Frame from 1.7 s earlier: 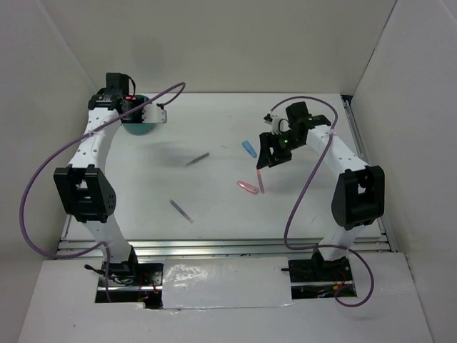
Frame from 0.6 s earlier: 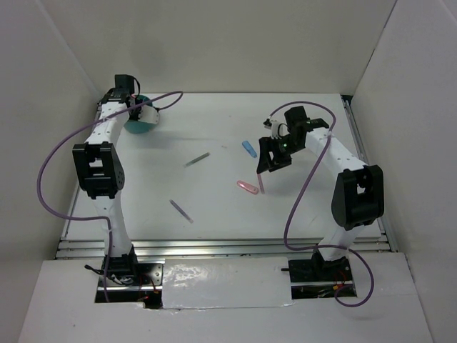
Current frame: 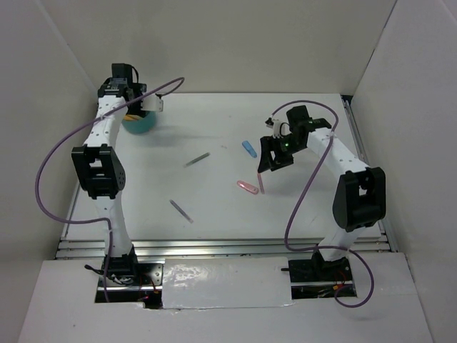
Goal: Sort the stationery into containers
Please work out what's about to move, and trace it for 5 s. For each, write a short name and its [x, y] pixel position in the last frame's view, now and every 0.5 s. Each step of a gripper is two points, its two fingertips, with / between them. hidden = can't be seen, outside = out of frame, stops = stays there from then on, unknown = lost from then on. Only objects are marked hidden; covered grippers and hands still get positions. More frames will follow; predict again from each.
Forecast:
purple-grey pen: [181, 211] [181, 211] [181, 211] [181, 211] [181, 211] [181, 211] hidden [159, 114] [149, 97] [143, 92] [145, 103]
robot's left gripper: [125, 91]/[124, 107] [137, 122]/[139, 132] [174, 190]/[172, 202] [184, 199]/[180, 210] [189, 214]/[185, 224] [193, 215]/[190, 221] [195, 193]/[195, 196] [162, 100]/[164, 101] [151, 69]/[154, 70] [141, 73]/[144, 74] [139, 87]/[148, 89]
robot's right gripper: [259, 171]/[271, 169] [270, 173]/[283, 169] [281, 185]/[295, 182] [282, 185]/[296, 182] [283, 186]/[297, 184] stops

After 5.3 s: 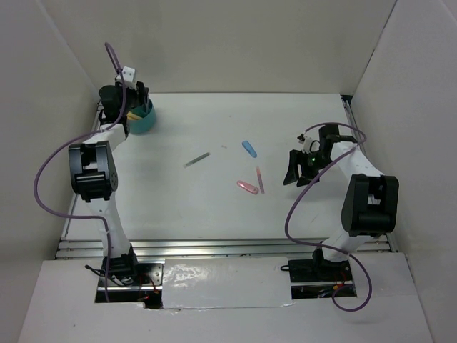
robot's left gripper: [136, 84]/[147, 87] [165, 108]/[171, 115] [185, 161]/[188, 169] [185, 161]/[188, 168] [185, 161]/[186, 163] [184, 161]/[184, 163] [158, 103]/[158, 105] [130, 80]/[129, 82] [128, 86]/[127, 87] [127, 91]/[126, 92] [128, 89]/[127, 91]

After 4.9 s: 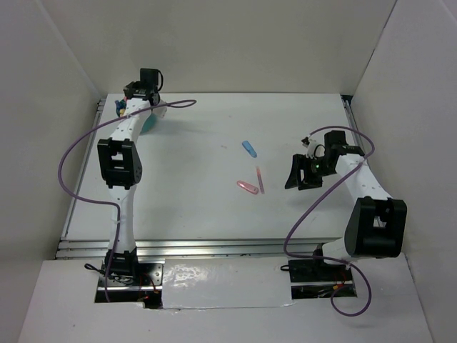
orange-pink pen: [260, 179] [260, 179] [260, 179] [260, 179] [260, 179] [259, 177] [254, 168] [231, 169] [217, 172] stops
robot's left gripper: [127, 88]/[126, 90] [135, 88]/[131, 95] [151, 79]/[146, 88] [140, 67]/[153, 83] [138, 118]/[155, 126] [137, 125]/[155, 133] [155, 139]/[170, 144] [185, 149]/[195, 151] [200, 151]/[207, 154] [206, 155]/[209, 156] [208, 156]/[209, 156]
robot's right gripper: [286, 187]/[298, 188] [287, 186]/[299, 188] [288, 185]/[300, 186] [274, 178]/[285, 176] [257, 173]/[268, 172] [254, 178]/[261, 177] [256, 175]/[256, 175] [222, 161]/[222, 161] [214, 169]/[214, 169] stops

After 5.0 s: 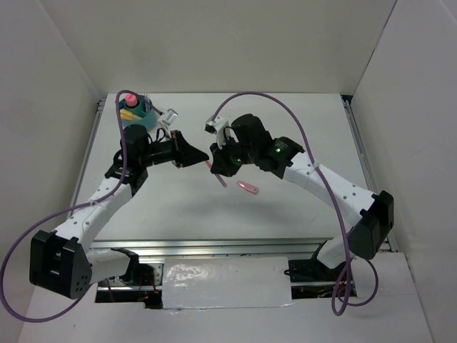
purple-grey pen: [146, 107] hidden [146, 107] [146, 107] [146, 107] [146, 107] [147, 108] [148, 111] [145, 115] [142, 118] [136, 119]
green-grey pen: [149, 108] hidden [149, 108] [149, 108] [149, 108] [149, 108] [149, 108] [149, 112] [146, 116] [142, 119] [136, 120]
orange-pink pen: [216, 173] [167, 109] [149, 82] [146, 84] [144, 95] [143, 103] [145, 106] [147, 109] [146, 114] [143, 117] [137, 119]
robot's left gripper: [208, 156]/[209, 156] [163, 97]/[165, 97] [143, 67]/[145, 67] [145, 76]/[146, 76] [143, 82]/[144, 82] [139, 91]/[140, 91] [143, 96]/[145, 97] [138, 101]/[140, 101] [128, 101]/[129, 102] stops
robot's right gripper: [211, 170]/[213, 168] [229, 154]/[243, 145] [235, 154]/[249, 147] [238, 156]/[252, 149] stops

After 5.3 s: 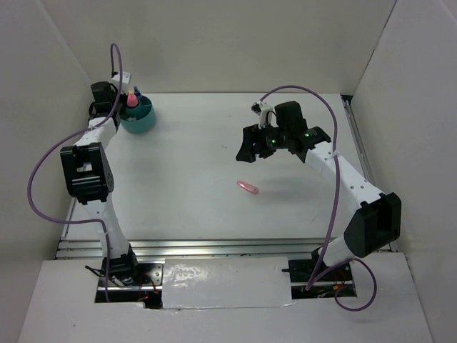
pink correction tape: [248, 187] [248, 187] [248, 187] [248, 187] [248, 187] hidden hidden [213, 172] [210, 176] [199, 162] [168, 121]
robot's left gripper: [120, 101]/[121, 101] [112, 109]/[125, 111] [101, 85]/[118, 88] [128, 137]/[143, 142] [135, 144]/[149, 149] [140, 146]/[153, 149] [167, 156]/[174, 155] [195, 162]/[203, 162] [201, 168]/[206, 167] [200, 164]/[201, 164] [160, 107]/[162, 107]
robot's right gripper: [237, 157]/[250, 151] [237, 157]/[251, 152] [247, 165]/[255, 161] [248, 190]/[258, 184] [247, 196]/[256, 189] [250, 192]/[254, 188] [236, 179]/[240, 175] [218, 186]/[221, 181] [214, 186]/[218, 181] [212, 187]/[221, 176] [235, 166]/[250, 156]

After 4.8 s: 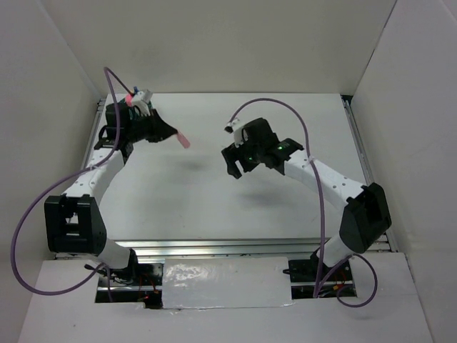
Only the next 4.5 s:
pink correction tape: [182, 139] [149, 98] [139, 95] [140, 103] hidden hidden hidden hidden hidden hidden
blue correction tape: hidden hidden [249, 149] [249, 149] [249, 149] [249, 149] [249, 149] [250, 164] [232, 173] [226, 179]
robot's left gripper: [176, 130]/[177, 130] [145, 91]/[147, 92] [136, 85]/[137, 85] [138, 97]/[139, 97] [134, 97]/[144, 101] [132, 90]/[145, 95] [135, 91]/[147, 97] [171, 122]/[178, 135] [221, 181]/[216, 195] [227, 188]/[221, 198]
robot's right gripper: [228, 172]/[243, 160] [241, 164]/[255, 157] [246, 163]/[261, 157] [249, 155]/[264, 153] [246, 152]/[260, 150] [243, 147]/[255, 144] [244, 146]/[249, 144] [245, 160]/[250, 160] [227, 164]/[232, 165] [219, 176]/[225, 177]

